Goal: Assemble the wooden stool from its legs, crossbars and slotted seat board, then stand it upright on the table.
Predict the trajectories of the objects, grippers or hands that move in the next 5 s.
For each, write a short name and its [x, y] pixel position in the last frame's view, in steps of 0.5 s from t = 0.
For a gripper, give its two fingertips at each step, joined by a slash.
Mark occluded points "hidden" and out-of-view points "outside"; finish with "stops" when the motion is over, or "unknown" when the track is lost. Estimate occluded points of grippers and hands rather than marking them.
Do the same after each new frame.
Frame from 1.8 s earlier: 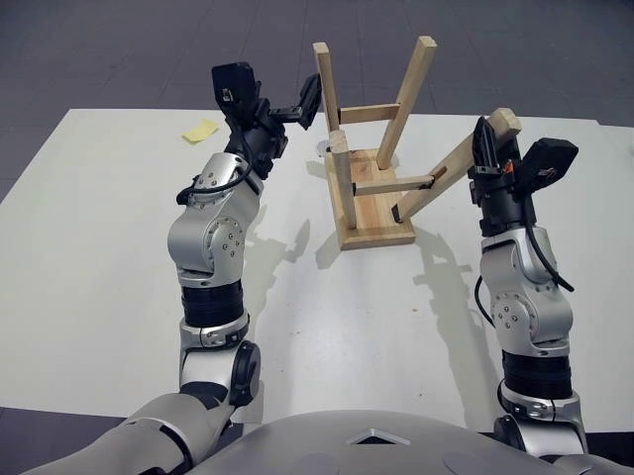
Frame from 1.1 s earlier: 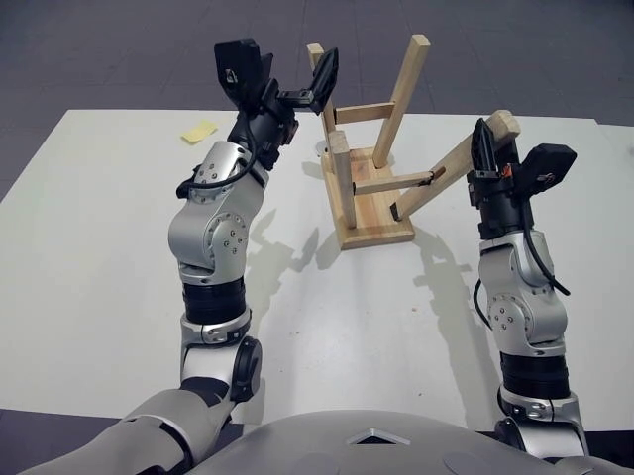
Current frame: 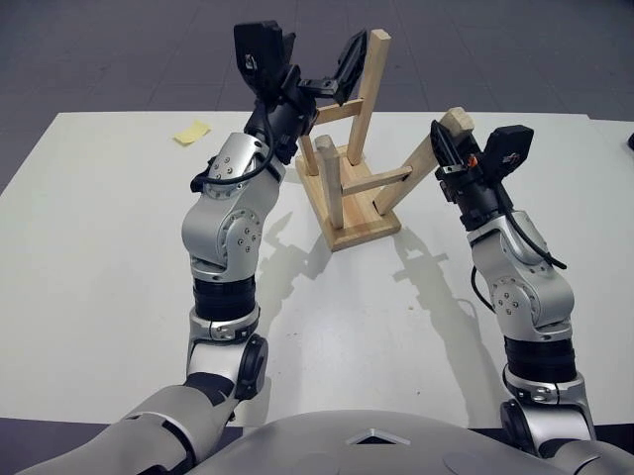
left gripper: [364, 31]/[293, 34] [374, 12]/[299, 13] [233, 2]/[160, 2] [269, 138]/[213, 129] [309, 204]/[262, 185] [312, 201]/[263, 184] [309, 173]/[252, 161] [307, 136]/[242, 126] [313, 133]/[247, 124] [259, 133]/[200, 141] [243, 142]/[187, 156]
right gripper: [434, 121]/[462, 123] [404, 170]/[428, 162] [464, 147]/[493, 142] [431, 180]/[474, 168] [398, 211]/[445, 190] [400, 213]/[451, 194] [412, 196]/[471, 184] [421, 180]/[488, 171] [429, 176]/[501, 168] [481, 87]/[553, 83] [495, 20]/[561, 27]

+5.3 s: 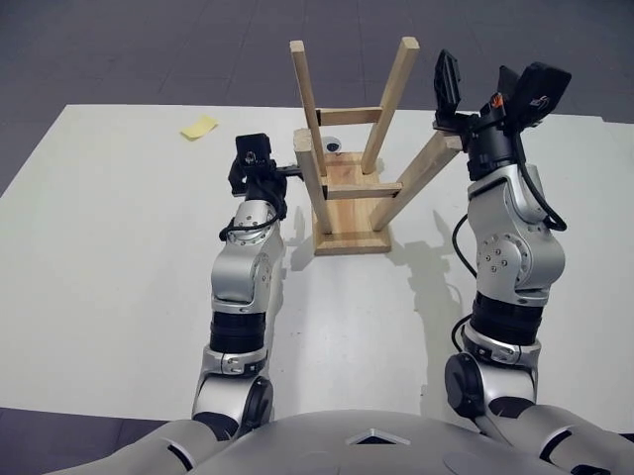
wooden stool: [364, 163] [364, 163] [366, 169] [368, 174] [353, 175] [324, 179] [307, 182] [313, 183] [331, 188] stops
left gripper: [302, 153]/[240, 153] [234, 96]/[161, 107] [268, 122]/[199, 126] [303, 148]/[236, 144] [215, 151]/[154, 175] [139, 131]/[69, 167] [148, 85]/[61, 109] [181, 99]/[93, 104] [239, 116]/[168, 112] [243, 75]/[174, 72] [247, 33]/[180, 32]
right gripper: [444, 50]/[503, 66] [514, 115]/[584, 133] [478, 129]/[548, 141] [442, 143]/[512, 149] [418, 175]/[473, 155] [442, 142]/[491, 106] [534, 20]/[604, 13] [419, 104]/[479, 69] [375, 124]/[430, 75] [398, 112]/[459, 77] [421, 100]/[488, 79]

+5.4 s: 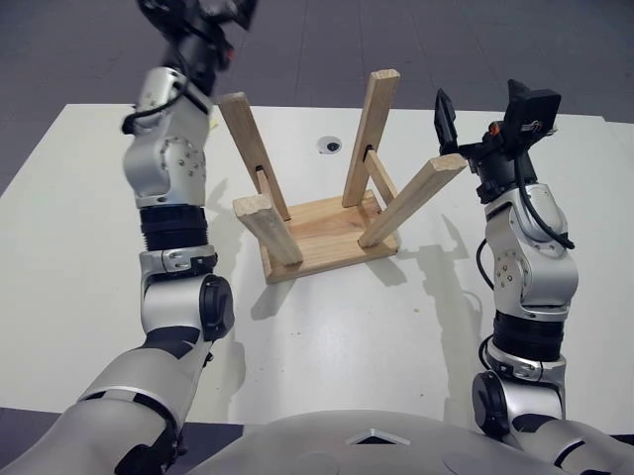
wooden stool: [328, 192] [320, 199] [318, 200] [318, 200] [319, 199] [317, 208] [319, 236] [313, 241] [304, 233] stops
left gripper: [251, 0]/[185, 0] [191, 21]/[127, 39] [153, 133]/[125, 120] [191, 209]/[177, 180] [224, 207]/[212, 185] [232, 185]/[217, 171] [258, 151]/[245, 155] [271, 138]/[256, 149] [255, 122]/[244, 141] [242, 81]/[239, 118] [112, 30]/[96, 44]
right gripper: [440, 90]/[511, 80] [442, 103]/[519, 74] [494, 127]/[526, 95] [461, 188]/[472, 148] [419, 213]/[434, 180] [402, 187]/[417, 168] [372, 143]/[384, 146] [350, 136]/[363, 142] [338, 127]/[351, 136] [313, 148]/[339, 164] [363, 92]/[377, 109]

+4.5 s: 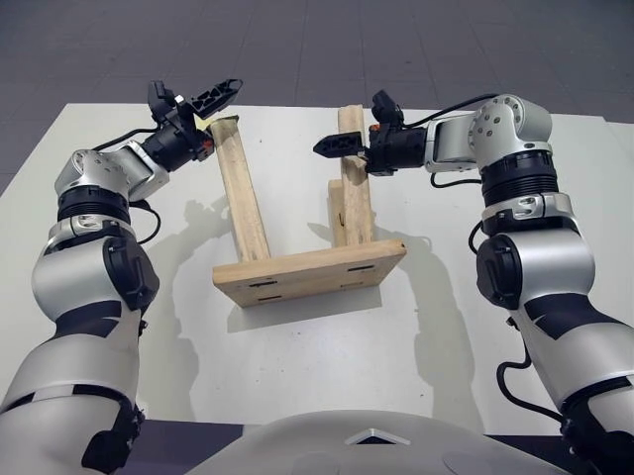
wooden stool: [304, 231] [305, 229] [305, 229] [305, 229] [305, 225] [306, 205] [307, 186] [306, 164] [298, 131] [308, 127] [312, 134]
left gripper: [242, 81]/[239, 118] [112, 30]/[96, 44] [122, 63]/[96, 65] [238, 293]/[220, 238] [247, 268]/[229, 231] [238, 219]/[223, 196] [230, 171]/[218, 161] [221, 120]/[214, 124] [211, 63]/[212, 80] [219, 27]/[220, 78] [225, 9]/[214, 70]
right gripper: [313, 148]/[339, 164] [363, 92]/[377, 109] [416, 119]/[445, 107] [428, 261]/[435, 207] [390, 258]/[399, 221] [391, 214]/[401, 190] [392, 171]/[403, 160] [392, 124]/[402, 126] [383, 61]/[387, 77] [404, 49]/[400, 92] [406, 26]/[411, 79]

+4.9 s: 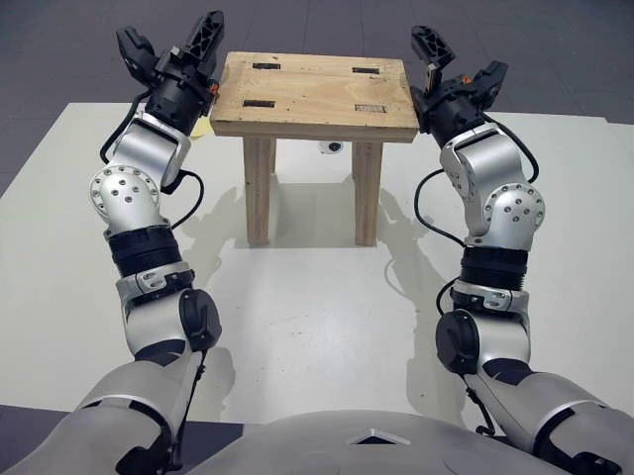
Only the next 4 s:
left gripper: [219, 12]/[220, 88] [250, 0]/[192, 0] [164, 0]/[79, 0] [108, 31]/[33, 68] [98, 53]/[32, 94] [97, 64]/[34, 106] [107, 63]/[44, 105] [120, 61]/[57, 102] [131, 59]/[67, 99]
right gripper: [414, 27]/[407, 89] [371, 22]/[428, 38] [436, 0]/[530, 0] [518, 0]/[616, 4] [546, 0]/[632, 17] [545, 0]/[632, 16] [540, 0]/[632, 11] [535, 0]/[632, 7] [531, 0]/[632, 4]

